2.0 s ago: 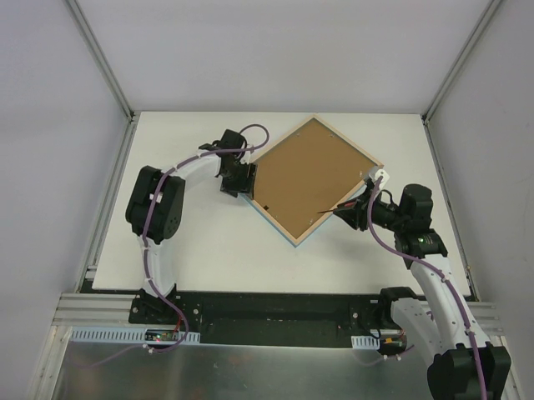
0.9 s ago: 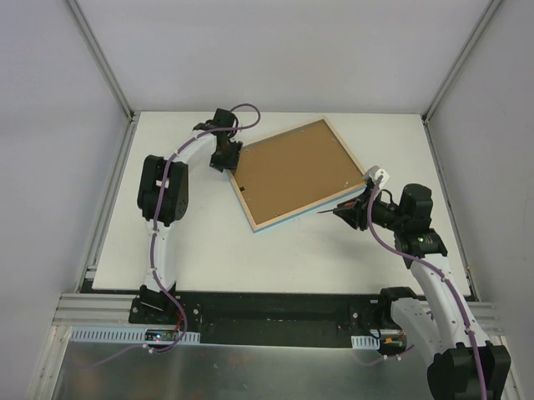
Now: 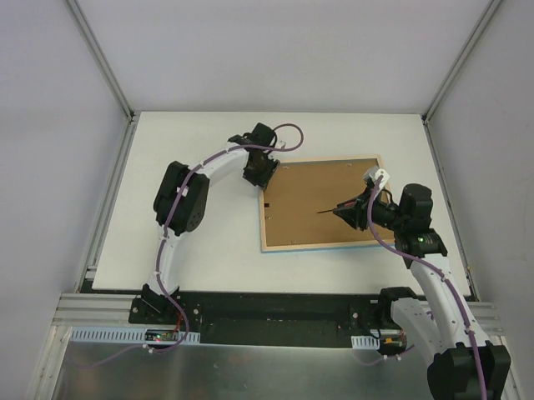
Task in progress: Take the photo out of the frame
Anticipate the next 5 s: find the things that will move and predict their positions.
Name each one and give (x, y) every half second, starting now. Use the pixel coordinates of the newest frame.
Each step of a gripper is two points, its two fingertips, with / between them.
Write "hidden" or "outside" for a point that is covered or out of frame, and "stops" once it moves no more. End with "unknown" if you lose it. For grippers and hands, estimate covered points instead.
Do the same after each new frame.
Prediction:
red-handled screwdriver: (344, 208) (344, 208) (336, 201) (307, 185) (281, 180) (276, 179) (275, 183) (275, 183) (274, 184) stops
robot's left gripper: (255, 184)/(262, 188) (245, 176)/(255, 181) (247, 182)/(258, 187) (246, 184)/(257, 189) (246, 178)/(255, 181) (248, 181)/(256, 184) (248, 184)/(255, 186) stops
robot's right gripper: (334, 209)/(337, 206) (333, 210)/(337, 207) (325, 204)/(328, 201) (295, 191)/(298, 187) (269, 183)/(272, 181) (265, 185)/(268, 183) (266, 189)/(269, 188) (267, 189)/(271, 188) (266, 189)/(269, 189) stops

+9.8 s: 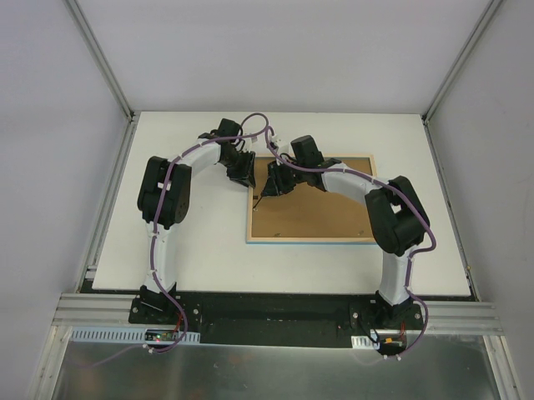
robot's right gripper: (261, 195)/(264, 194) (260, 196)/(263, 194) (260, 195)/(263, 193) (264, 190)/(267, 189) (262, 192)/(266, 191) (262, 194)/(266, 193) (260, 195)/(263, 194) (260, 196)/(263, 194) (258, 198)/(261, 196) (257, 206)/(259, 204) (266, 192)/(269, 191)

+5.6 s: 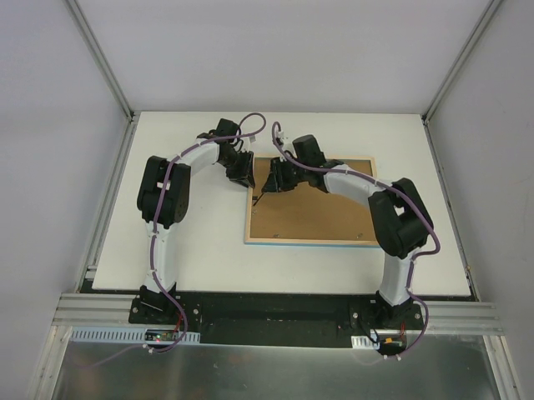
red-handled screwdriver: (271, 185) (269, 188) (267, 192) (287, 182) (352, 186) (402, 210) (403, 211) (401, 210) (399, 212) (396, 216) (395, 217)
robot's left gripper: (250, 186)/(254, 186) (250, 186)/(254, 186) (250, 186)/(254, 186) (249, 186)/(253, 186) (248, 185)/(252, 185) (246, 184)/(250, 184) (239, 181)/(243, 181) stops
robot's right gripper: (262, 191)/(266, 190) (261, 195)/(264, 193) (261, 198)/(264, 197) (277, 177)/(280, 175) (347, 190)/(351, 189) (399, 214)/(403, 214) (403, 215)/(407, 215) (399, 210)/(406, 210) (393, 209)/(407, 209) (388, 188)/(412, 184) (398, 173)/(431, 161)

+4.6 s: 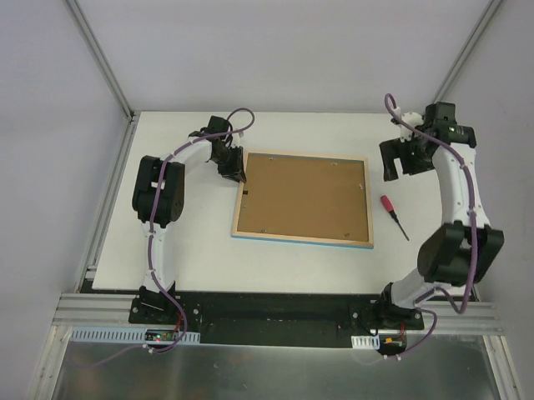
robot's left gripper: (239, 181)/(243, 180) (239, 180)/(243, 180) (239, 180)/(243, 180) (239, 180)/(242, 180) (239, 180)/(242, 180) (239, 180)/(242, 180) (239, 180)/(242, 180) (239, 180)/(242, 180) (230, 165)/(246, 168) (225, 193)/(236, 209) (241, 208)/(245, 235)
robot's right gripper: (387, 179)/(414, 172) (387, 181)/(417, 169) (343, 208)/(362, 186) (324, 229)/(330, 208) (319, 243)/(320, 231) (319, 247)/(320, 238) (318, 243)/(318, 239) (317, 241)/(317, 241) (316, 243)/(316, 243) (312, 237)/(312, 236) (310, 240)/(310, 239)

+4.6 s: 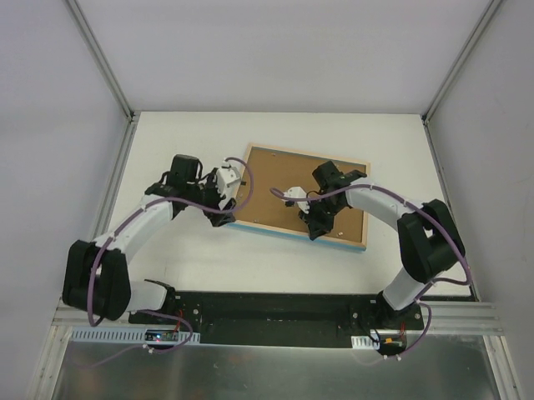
robot's left gripper: (226, 198)/(236, 218) (241, 205)/(245, 232) (242, 212)/(245, 237) (242, 211)/(246, 237) (239, 219)/(243, 245) (250, 220)/(250, 245) (255, 215)/(254, 237) (257, 216)/(257, 228) (259, 218)/(259, 223) (259, 219)/(258, 225) (263, 214)/(262, 220)
robot's right gripper: (311, 237)/(311, 236) (310, 240)/(310, 240) (310, 242)/(310, 242) (308, 247)/(310, 239) (309, 241)/(309, 241) (310, 240)/(310, 239) (309, 241)/(310, 240) (310, 242)/(310, 242) (312, 240)/(312, 238) (315, 239)/(321, 213) (332, 222)/(340, 192)

